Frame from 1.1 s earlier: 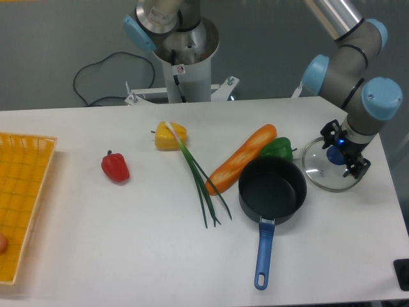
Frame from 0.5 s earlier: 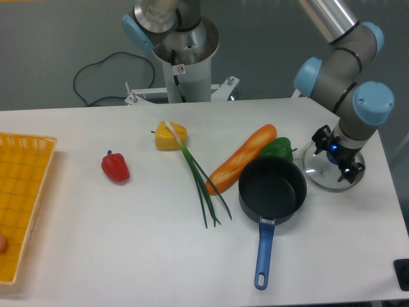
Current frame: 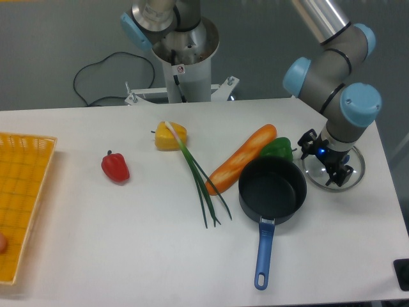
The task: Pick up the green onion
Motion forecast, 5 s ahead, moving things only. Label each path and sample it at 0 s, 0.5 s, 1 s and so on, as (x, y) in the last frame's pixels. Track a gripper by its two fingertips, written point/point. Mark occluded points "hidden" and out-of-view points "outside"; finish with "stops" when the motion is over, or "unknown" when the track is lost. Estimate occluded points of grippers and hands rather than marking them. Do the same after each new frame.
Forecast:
gripper: (327, 182)/(304, 158) (329, 181)/(302, 159) (323, 166)/(293, 147) (307, 155)/(272, 143) (279, 153)/(245, 144) (252, 159)/(217, 155) (229, 163)/(196, 160) (217, 164)/(184, 161) (214, 161)/(182, 157) (216, 160)/(185, 157) (213, 162)/(181, 160)

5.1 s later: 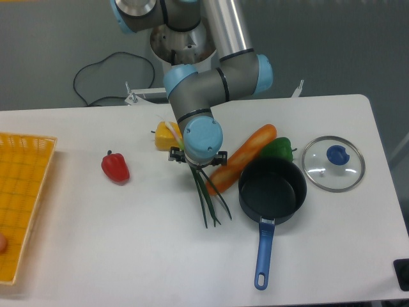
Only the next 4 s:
green onion: (197, 175) (197, 176) (196, 177) (197, 180) (198, 184) (207, 186) (214, 187) (237, 177) (264, 166)
gripper: (212, 162)/(181, 160) (205, 165)/(176, 162) (199, 166)/(182, 163) (198, 166)/(189, 165) (201, 171)/(194, 170) (212, 167)/(206, 166) (217, 170)/(211, 169) (247, 164)/(241, 162) (281, 145)/(274, 143)

